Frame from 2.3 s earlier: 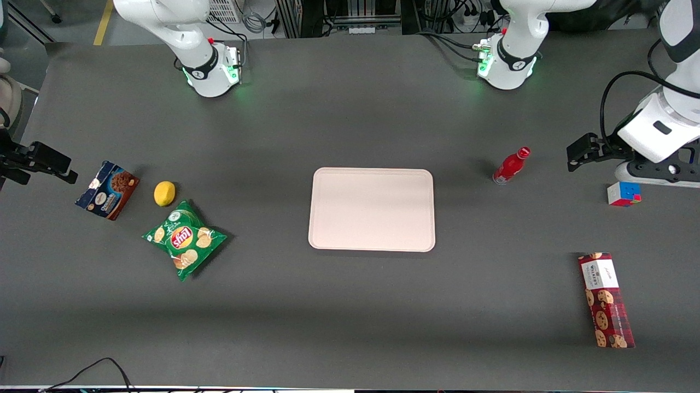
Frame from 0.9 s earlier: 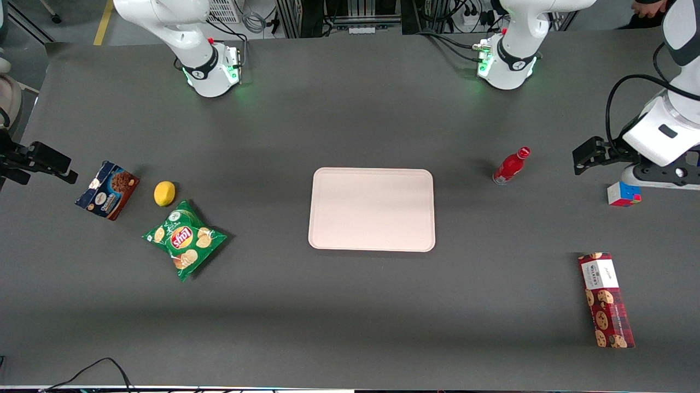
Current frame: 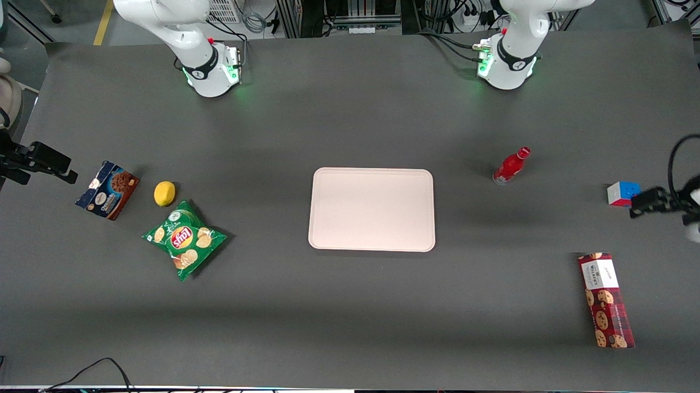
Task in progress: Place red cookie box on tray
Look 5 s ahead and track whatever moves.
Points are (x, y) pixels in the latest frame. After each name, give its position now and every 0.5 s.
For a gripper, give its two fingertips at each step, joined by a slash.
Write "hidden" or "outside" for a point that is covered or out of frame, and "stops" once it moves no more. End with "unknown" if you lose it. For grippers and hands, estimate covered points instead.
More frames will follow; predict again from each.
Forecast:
red cookie box: (606, 300) (606, 300) (606, 300) (606, 300) (606, 300) (606, 301) (605, 302) (620, 280) (643, 246) (591, 220) (499, 199)
gripper: (632, 215)/(681, 221) (634, 254)/(680, 259) (610, 284)/(650, 290) (601, 293)/(637, 297) (594, 297)/(629, 301) (590, 299)/(618, 302) (597, 302)/(610, 304) (608, 292)/(622, 294) (638, 239)/(655, 242) (604, 233)/(620, 233) (490, 205)/(507, 203)

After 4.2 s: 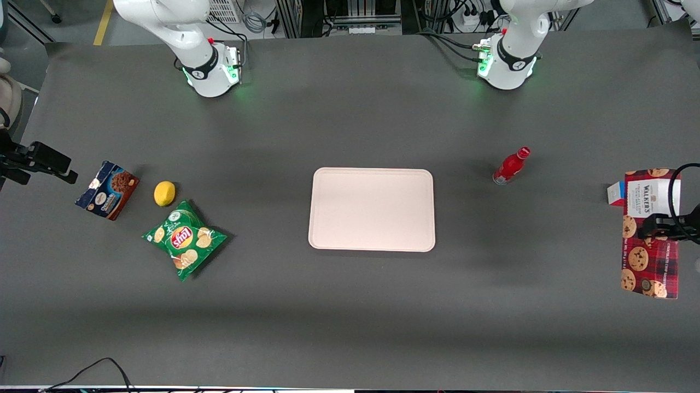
red cookie box: (651, 234) (558, 212) (466, 191) (410, 196) (405, 198) (415, 199) (419, 201) (417, 203) (414, 204) stops
gripper: (639, 234)/(657, 236) (568, 226)/(585, 225) (452, 195)/(469, 193) (399, 191)/(414, 191) (394, 196)/(407, 197) (411, 200)/(423, 201) (411, 201)/(422, 202) (411, 204)/(422, 205) (408, 205)/(419, 206) (407, 209)/(419, 210) (405, 211)/(424, 213)

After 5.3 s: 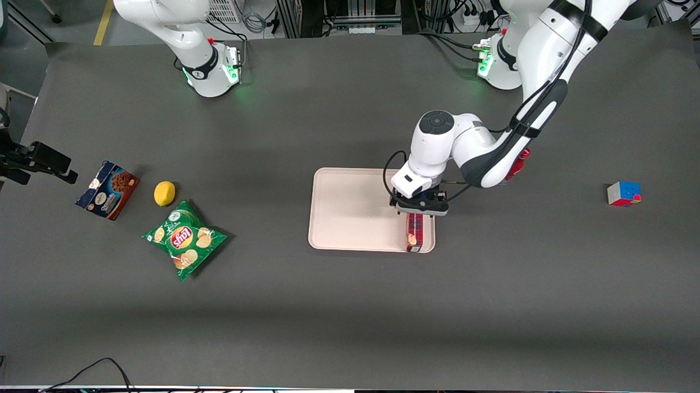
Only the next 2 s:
gripper: (400, 213)/(430, 215) (393, 210)/(425, 208) (419, 184)/(460, 185) (514, 184)/(563, 188) (590, 184)/(637, 188)

